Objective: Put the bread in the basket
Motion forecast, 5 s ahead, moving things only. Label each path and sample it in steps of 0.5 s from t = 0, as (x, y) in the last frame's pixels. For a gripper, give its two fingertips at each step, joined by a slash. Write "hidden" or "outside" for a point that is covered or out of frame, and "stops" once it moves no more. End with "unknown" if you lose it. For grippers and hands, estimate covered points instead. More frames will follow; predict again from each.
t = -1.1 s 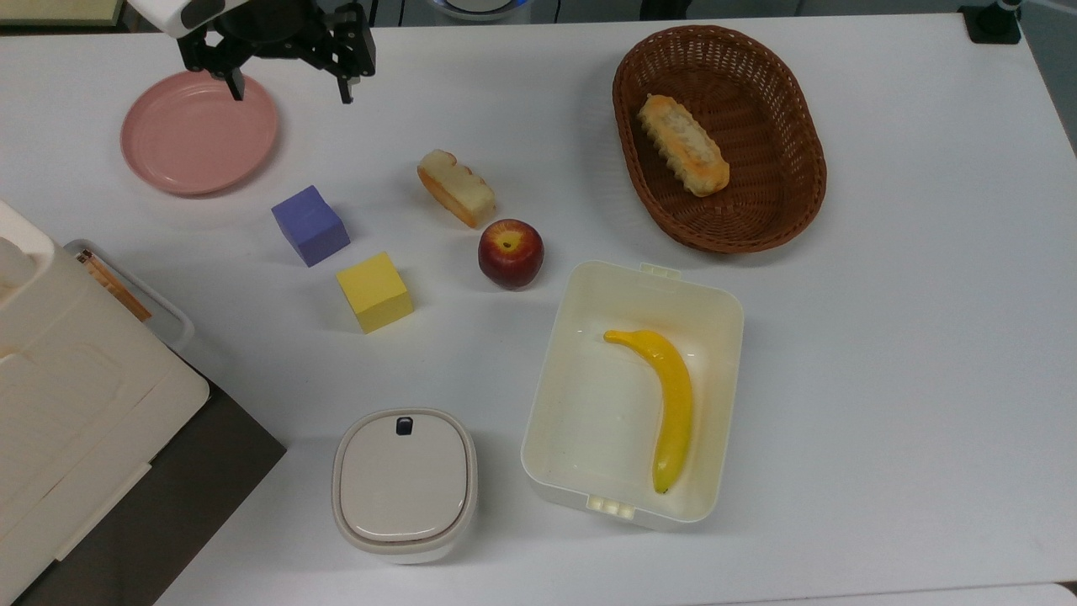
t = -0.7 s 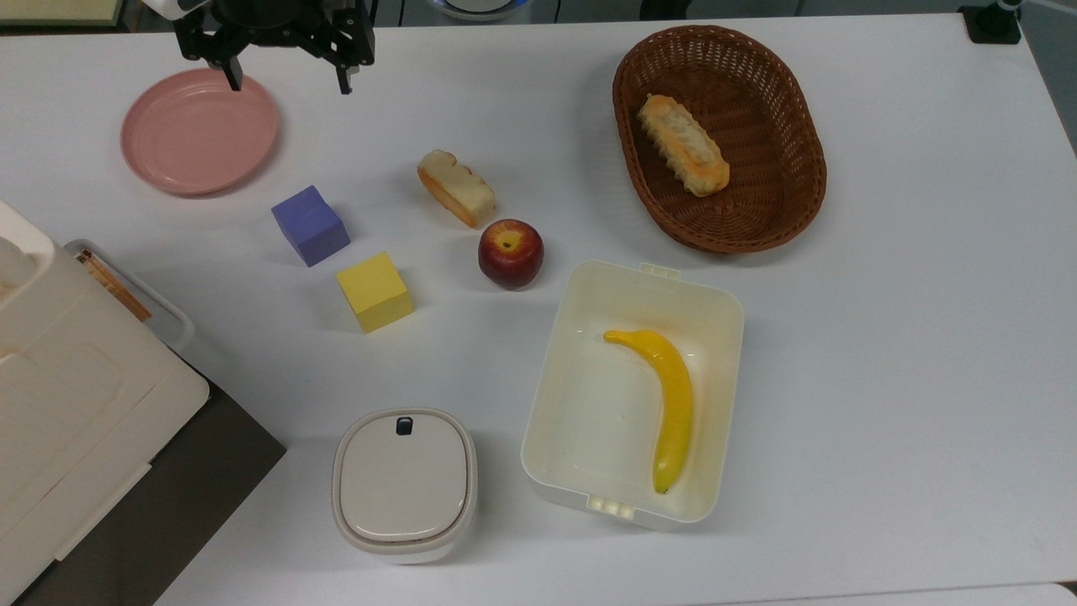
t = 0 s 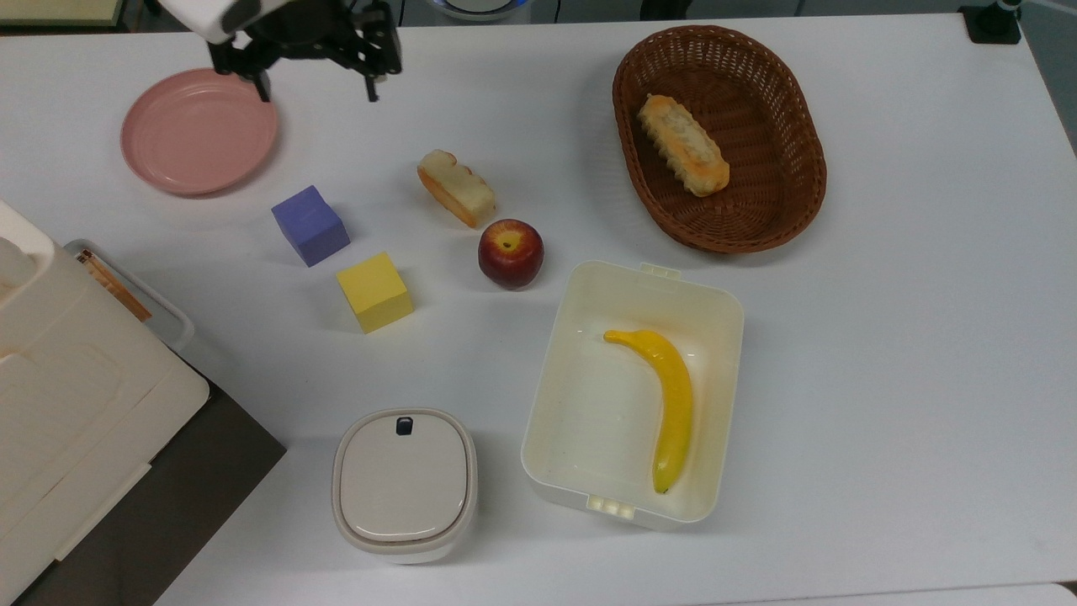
bread slice: (456, 189) (456, 189) (456, 189) (456, 189) (456, 189) (456, 189) (459, 184) (486, 142) (573, 137) (683, 153) (692, 191)
gripper: (273, 91)/(368, 93) (317, 112)/(407, 108) (352, 148)/(434, 138) (390, 170)/(467, 155) (394, 173)/(466, 158) (433, 185)/(496, 166) (458, 179)/(472, 175) (472, 136)/(482, 133) (585, 113)/(593, 110) (699, 112)/(717, 109) (651, 99)/(730, 88)

